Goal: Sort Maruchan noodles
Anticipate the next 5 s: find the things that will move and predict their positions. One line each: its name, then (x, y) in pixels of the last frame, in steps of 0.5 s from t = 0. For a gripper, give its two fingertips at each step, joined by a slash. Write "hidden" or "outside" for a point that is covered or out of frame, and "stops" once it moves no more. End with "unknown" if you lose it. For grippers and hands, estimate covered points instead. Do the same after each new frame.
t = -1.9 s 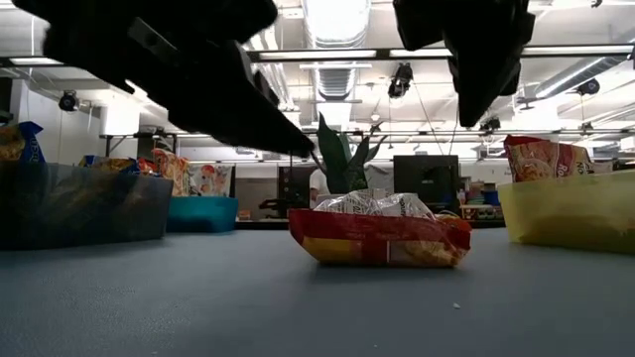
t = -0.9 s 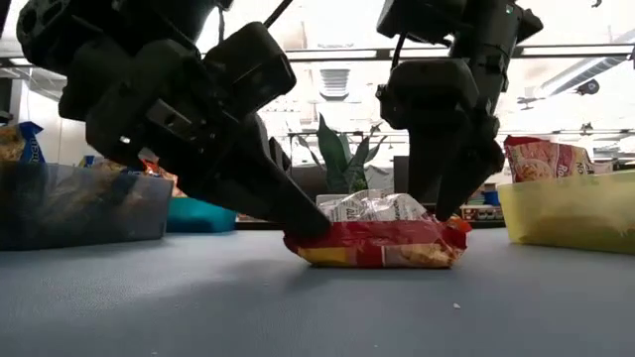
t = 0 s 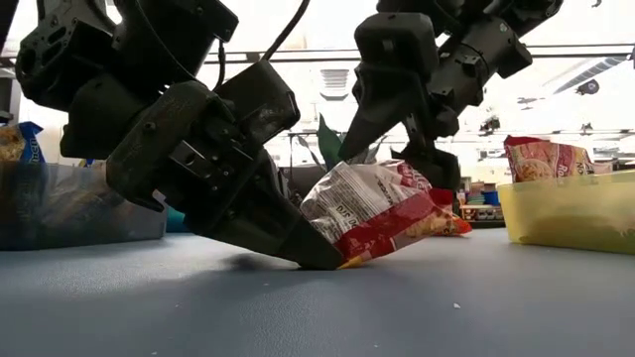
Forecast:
red and white noodle packet: (375, 213) (375, 208) (371, 208) (381, 180) (392, 152) (492, 74) (571, 85) (597, 112) (592, 129) (593, 145) (598, 163)
robot's left gripper: (323, 288)/(323, 288) (328, 281)/(328, 281) (316, 264)/(316, 264) (289, 205)/(288, 204) (274, 56)/(263, 40) outside outside stops
robot's right gripper: (343, 157)/(367, 202) (350, 170)/(361, 191) (352, 171)/(360, 187) (353, 166)/(358, 177) (370, 134)/(372, 140) (465, 42)/(466, 46) (601, 47)/(598, 49) (596, 80)/(592, 80) (604, 106)/(599, 105) (607, 127)/(602, 125) outside/(617, 128)

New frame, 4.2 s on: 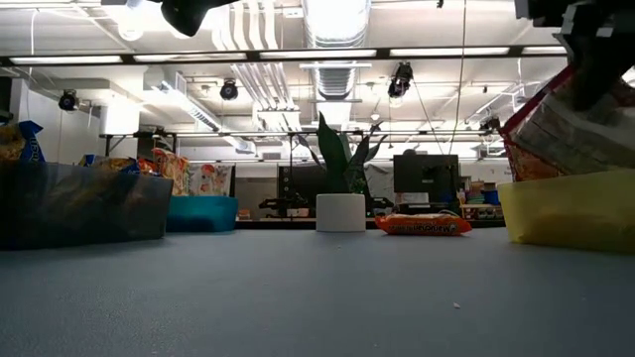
red and white noodle packet: (590, 134) (595, 152) (598, 162) (599, 163) (602, 183) (603, 192) stops
robot's left gripper: outside outside outside outside (255, 1)/outside (255, 1)/outside (255, 1)/outside (255, 1)/outside (255, 2)/outside outside outside
robot's right gripper: (585, 107)/(582, 106) (622, 136)/(610, 131) outside (606, 81)/(595, 83) (629, 174)/(629, 174) (627, 163)/(627, 163) (632, 184)/(632, 184) (556, 128)/(556, 128) (389, 84)/(389, 84) (327, 50)/(327, 50) (355, 8)/(355, 8)

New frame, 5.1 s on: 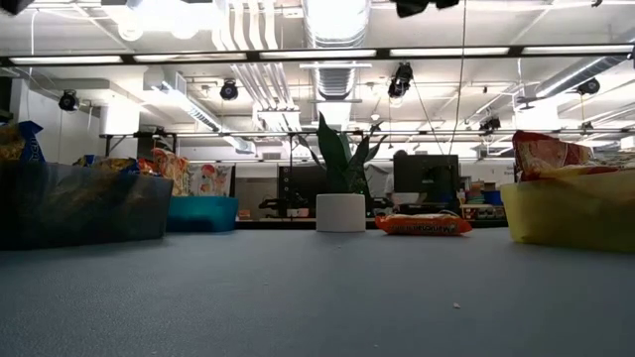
blue noodle packet: hidden hidden hidden hidden hidden hidden (38, 240) (44, 241) (53, 241) (73, 243) (73, 243)
robot's left gripper: outside outside outside outside outside outside outside (67, 154)/(67, 154) outside (43, 193)/(43, 193) outside
robot's right gripper: outside outside outside outside outside outside outside outside outside outside (338, 77)/(338, 77)

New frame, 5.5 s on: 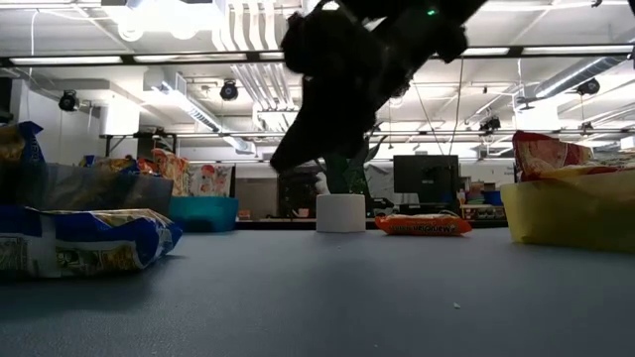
blue noodle packet: (73, 243) (76, 242) (79, 238) (83, 224) (80, 213) (78, 213) (77, 220) (83, 188) (93, 132) (104, 76) (99, 128)
robot's left gripper: outside outside (3, 215)/(3, 215) outside (1, 250)/(1, 250) (3, 249)/(3, 249) outside outside outside outside outside
robot's right gripper: (277, 162)/(277, 163) (213, 179)/(220, 187) (184, 149)/(212, 183) (164, 190)/(199, 226) (119, 190)/(156, 236) (107, 181)/(132, 216) (112, 189)/(128, 210) (113, 161)/(127, 182) (127, 89)/(137, 110) (150, 49)/(165, 57) (122, 101)/(138, 101)

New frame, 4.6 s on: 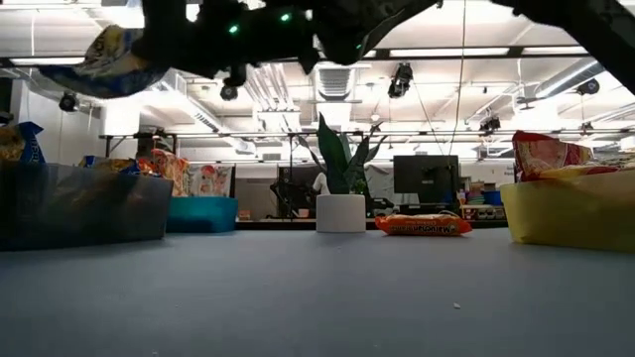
blue noodle packet: (106, 64) (97, 139) (92, 143) (90, 147) (84, 157) (85, 154) (86, 152) (87, 150) (91, 154) (94, 158) (96, 161)
robot's left gripper: outside outside outside outside outside outside (101, 13)/(101, 13) (69, 107)/(69, 107) (83, 151)/(83, 151) (61, 176)/(61, 176) (132, 68)/(132, 68)
robot's right gripper: (145, 47)/(160, 55) (119, 111)/(135, 110) (114, 115)/(131, 115) (104, 110)/(127, 112) (87, 121)/(110, 122) (122, 79)/(137, 83) (226, 80)/(227, 86) (284, 62)/(281, 66) (293, 75)/(289, 77) stops

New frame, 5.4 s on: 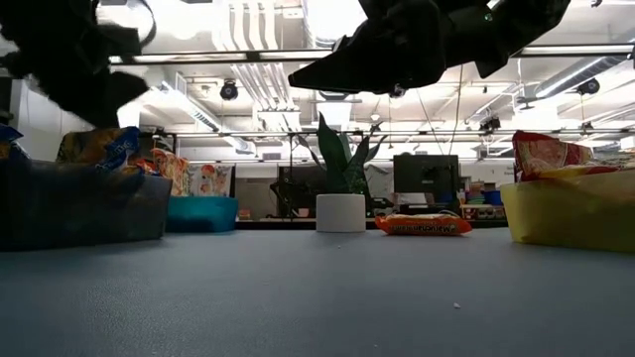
blue noodle packet: (96, 162) (84, 173) stops
orange Maruchan ramen packet: (423, 224) (423, 224) (423, 224) (424, 225) (424, 225) (406, 226) (356, 230) (346, 231) stops
robot's left gripper: (119, 136)/(119, 136) (94, 155)/(94, 155) (84, 138)/(84, 138) (179, 53)/(179, 53) (203, 34)/(203, 34) (198, 51)/(198, 51) (204, 49)/(204, 49) (232, 78)/(232, 78) (281, 130)/(281, 130) (306, 206)/(306, 206) (291, 235)/(291, 235)
robot's right gripper: (294, 78)/(291, 80) (297, 86)/(293, 87) (297, 85)/(293, 87) (315, 143)/(318, 144) (407, 206)/(409, 205) (394, 219)/(395, 219) (329, 150)/(328, 151) (411, 189)/(410, 189) (421, 182)/(420, 182) (403, 192)/(405, 194) (374, 189)/(387, 199)

